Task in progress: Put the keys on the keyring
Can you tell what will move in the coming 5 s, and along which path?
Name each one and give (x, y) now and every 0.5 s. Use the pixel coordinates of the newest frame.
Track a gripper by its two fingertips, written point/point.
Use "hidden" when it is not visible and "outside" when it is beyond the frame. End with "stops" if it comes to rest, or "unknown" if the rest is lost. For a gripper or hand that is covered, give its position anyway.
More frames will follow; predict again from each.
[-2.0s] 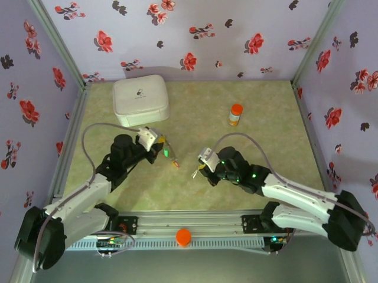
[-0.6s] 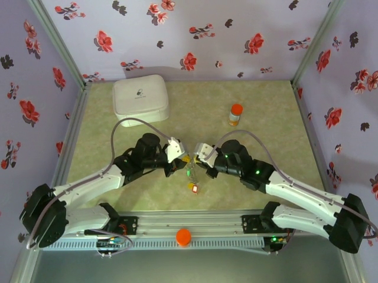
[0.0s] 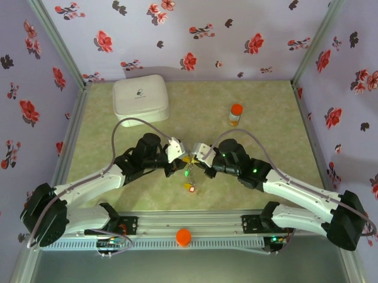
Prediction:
metal keyring with coloured tags: (191, 169) (192, 166) (193, 163) (192, 163) (189, 160) (193, 165) (192, 163) (192, 164) (194, 162) (196, 159) (198, 158)
key with pale tag: (193, 160) (193, 156) (195, 155) (196, 158) (191, 157) (193, 159) (194, 158) (196, 160) (198, 159) stops
robot's left gripper: (190, 160)/(190, 161) (190, 156)/(191, 156) (191, 154)/(191, 154) (191, 154)/(191, 155) (188, 152)/(188, 152) (190, 153)/(190, 154) (191, 154)/(191, 154) (192, 155)/(192, 155) (197, 151)/(197, 151) stops
robot's right gripper: (194, 158)/(194, 158) (195, 152)/(195, 152) (198, 149)/(198, 149) (197, 147)/(197, 147) (205, 148)/(211, 141) (195, 165)/(198, 155) (194, 158)/(195, 155) (195, 161)/(195, 160) (206, 162)/(209, 157) (209, 155)/(214, 150) (204, 150)/(208, 144)

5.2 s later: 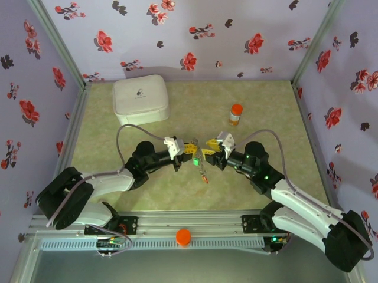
metal keyring with coloured tags: (199, 159) (199, 158) (199, 161) (199, 165) (199, 172) (203, 175) (201, 172) (196, 166) (198, 170) (199, 166) (198, 166)
key with pale tag: (200, 158) (200, 157) (200, 159) (201, 162) (200, 167) (201, 169) (201, 166) stops
robot's left gripper: (197, 148)/(198, 149) (198, 148)/(198, 149) (199, 152)/(199, 152) (200, 155)/(200, 155) (198, 158)/(199, 162) stops
robot's right gripper: (203, 149)/(207, 143) (204, 151)/(208, 144) (201, 153)/(203, 147) (200, 154)/(200, 154) (199, 162)/(199, 161) (202, 162)/(204, 154) (203, 163)/(205, 157) (203, 161)/(203, 160) (200, 160)/(200, 160) (204, 164)/(206, 157) (200, 161)/(202, 156)

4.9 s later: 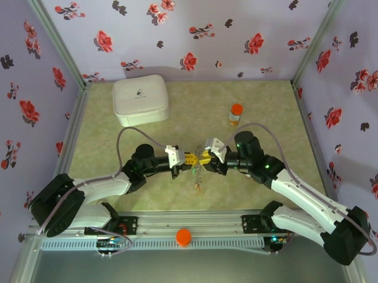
robot's right gripper: (201, 161)/(202, 156) (199, 160)/(199, 159) (200, 163)/(200, 163) (198, 165)/(198, 164) (202, 160)/(206, 153) (201, 155)/(207, 152) (201, 155)/(204, 153) (200, 157)/(203, 155) (199, 157)/(203, 154) (205, 166)/(210, 158) (201, 162)/(204, 157)

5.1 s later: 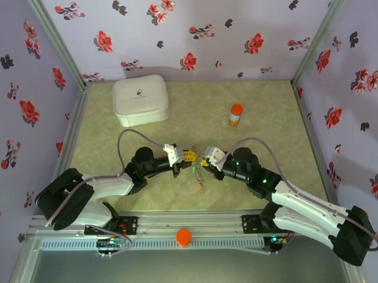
metal keyring with coloured tags: (198, 165) (198, 166) (199, 166) (200, 169) (200, 170) (202, 170) (200, 172) (198, 173) (199, 171) (200, 168) (201, 167)
robot's left gripper: (198, 156)/(198, 157) (198, 157)/(198, 158) (201, 157)/(201, 157) (201, 159)/(201, 160) (201, 161)/(201, 161) (197, 158)/(198, 165) (199, 159)/(199, 165) (200, 162)/(200, 163) (201, 162)/(201, 162) (201, 159)/(201, 159) (201, 158)/(201, 159)
robot's right gripper: (202, 161)/(203, 157) (203, 160)/(203, 160) (207, 164)/(210, 158) (204, 163)/(206, 157) (203, 161)/(203, 160) (203, 161)/(203, 160) (202, 164)/(203, 164) (202, 163)/(203, 162) (209, 163)/(212, 156) (208, 157)/(213, 152) (206, 157)/(210, 154)

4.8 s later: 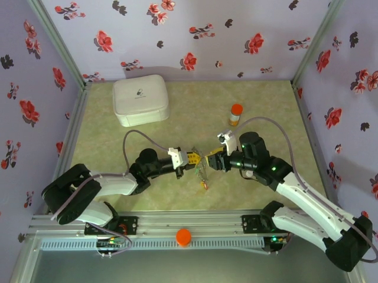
metal keyring with coloured tags: (201, 167) (201, 167) (201, 167) (200, 167) (200, 168) (200, 169) (199, 169) (198, 169) (199, 171) (195, 173) (198, 171)
key with pale tag: (204, 163) (203, 163) (203, 163) (203, 163) (203, 165) (204, 167) (203, 167) (202, 168) stops
robot's left gripper: (201, 158)/(201, 159) (201, 158)/(201, 158) (201, 158)/(201, 158) (200, 158)/(200, 158) (201, 158)/(201, 158) (201, 159)/(201, 160) (201, 160)/(201, 161) (201, 160)/(201, 160) (198, 156)/(199, 163) stops
robot's right gripper: (207, 157)/(212, 153) (206, 157)/(210, 154) (206, 158)/(207, 157) (205, 159)/(205, 159) (209, 158)/(213, 153) (203, 159)/(205, 154) (205, 162)/(206, 157) (202, 162)/(203, 159) (202, 162)/(202, 161) (199, 164)/(199, 164) (202, 165)/(203, 160)

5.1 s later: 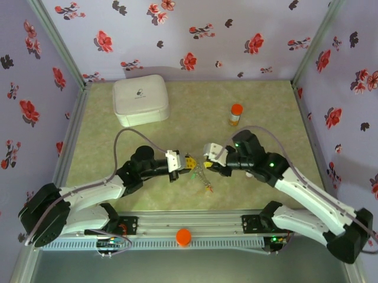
metal keyring with coloured tags: (200, 170) (200, 169) (196, 172) (201, 169) (201, 169) (196, 167) (199, 169) (197, 168) (173, 166) (160, 161) (175, 153)
key with pale tag: (200, 167) (202, 167) (199, 167) (203, 166) (202, 166) (200, 164) (202, 163) (201, 160) (179, 159) (171, 155) (187, 156)
robot's left gripper: (197, 163)/(197, 164) (199, 162)/(199, 163) (199, 162)/(199, 162) (199, 161)/(199, 161) (200, 160)/(200, 160) (200, 159)/(201, 159) (201, 158)/(202, 159) (203, 161)/(203, 162) (164, 128)/(183, 146) (115, 125)/(141, 128) (121, 127)/(147, 129)
robot's right gripper: (205, 163)/(206, 158) (205, 164)/(206, 160) (201, 166)/(201, 165) (206, 167)/(208, 160) (202, 167)/(204, 162) (199, 167)/(199, 166) (202, 164)/(203, 163) (209, 163)/(209, 162) (192, 158)/(192, 157) (166, 150)/(166, 149) (204, 156)/(204, 155)

